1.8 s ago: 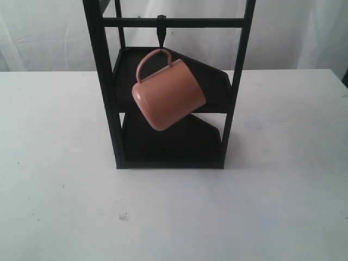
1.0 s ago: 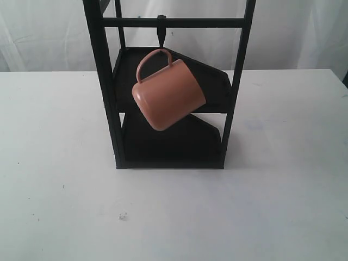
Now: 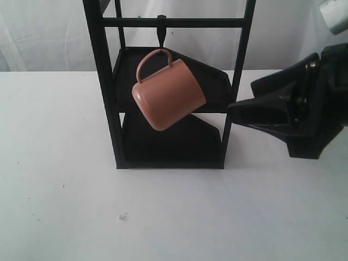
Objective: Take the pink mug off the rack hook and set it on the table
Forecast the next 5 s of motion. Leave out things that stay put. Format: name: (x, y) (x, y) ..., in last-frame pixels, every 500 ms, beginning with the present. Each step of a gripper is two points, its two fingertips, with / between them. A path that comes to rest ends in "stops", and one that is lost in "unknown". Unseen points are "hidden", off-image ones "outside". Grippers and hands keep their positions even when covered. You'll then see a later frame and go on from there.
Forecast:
pink mug: (168, 92) (168, 92) (168, 92) (168, 92) (167, 92) (163, 93) (160, 93) stops
robot's right gripper: (232, 111)/(253, 87) (219, 101)/(238, 77) (196, 118)/(212, 94) (195, 105)/(212, 83) (186, 111)/(202, 87) (184, 112)/(200, 88) (172, 115)/(186, 91) (160, 122)/(176, 99) (159, 123)/(175, 99) (152, 119)/(167, 97) (143, 120)/(158, 100)

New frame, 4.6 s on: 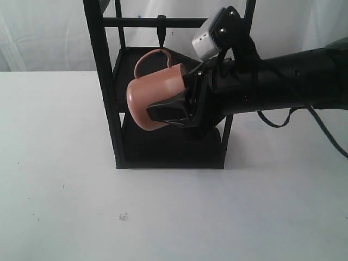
pink mug: (160, 94) (161, 94) (161, 94) (162, 94) (161, 94) (159, 94) (160, 94) (161, 92) (154, 82) (154, 86) (161, 110)
robot's right gripper: (150, 115)/(166, 93) (142, 121)/(157, 101) (129, 128)/(145, 107) (136, 117)/(154, 98) (137, 120)/(155, 102) (137, 120)/(155, 103) (140, 115)/(147, 109) (142, 114)/(147, 108) (136, 103)/(141, 98) (137, 112)/(141, 105) (146, 140)/(150, 132)

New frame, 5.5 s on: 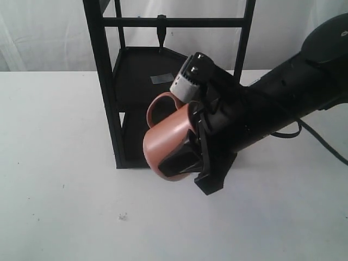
pink mug: (174, 139) (196, 169) (220, 187) (219, 198) (208, 204) (183, 204) (172, 206) (170, 211) (169, 214) (170, 211) (170, 208)
robot's right gripper: (164, 172)/(167, 164) (188, 201)/(191, 192) (217, 219)/(219, 209) (220, 239)/(222, 230) (202, 234)/(204, 225) (177, 242)/(179, 233) (159, 236)/(162, 226) (159, 245)/(162, 236) (161, 249)/(163, 240) (161, 237)/(163, 228) (165, 244)/(167, 235)

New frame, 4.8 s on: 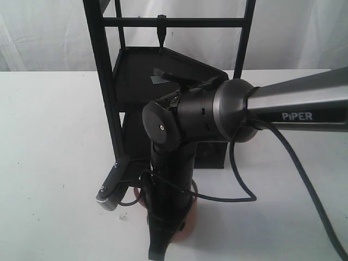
robot's right gripper: (165, 244)/(167, 235) (166, 245)/(168, 236) (165, 248)/(168, 233) (162, 242)/(166, 228) (157, 228)/(162, 213) (144, 194)/(151, 179) (196, 190)/(197, 190) (235, 155)/(235, 155) (274, 141)/(274, 141) outside outside

